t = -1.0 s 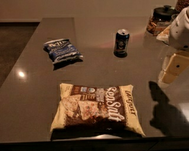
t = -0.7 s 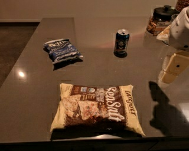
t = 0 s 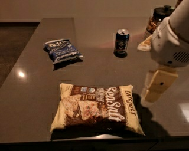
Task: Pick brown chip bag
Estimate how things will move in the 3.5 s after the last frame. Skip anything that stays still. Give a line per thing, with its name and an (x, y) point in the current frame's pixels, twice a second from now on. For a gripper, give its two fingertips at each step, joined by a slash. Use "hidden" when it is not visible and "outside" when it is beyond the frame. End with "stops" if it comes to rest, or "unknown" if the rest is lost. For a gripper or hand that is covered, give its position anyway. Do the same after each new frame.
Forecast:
brown chip bag: (97, 108) (97, 108) (97, 108) (96, 108) (96, 107) (96, 103) (99, 92) (101, 76)
robot gripper: (144, 105)/(138, 48) (125, 119)/(119, 63) (110, 129)/(106, 75) (107, 123)/(104, 82) (103, 116)/(101, 89) (102, 107)/(100, 89) (106, 92)/(105, 76) (108, 77)/(108, 59)

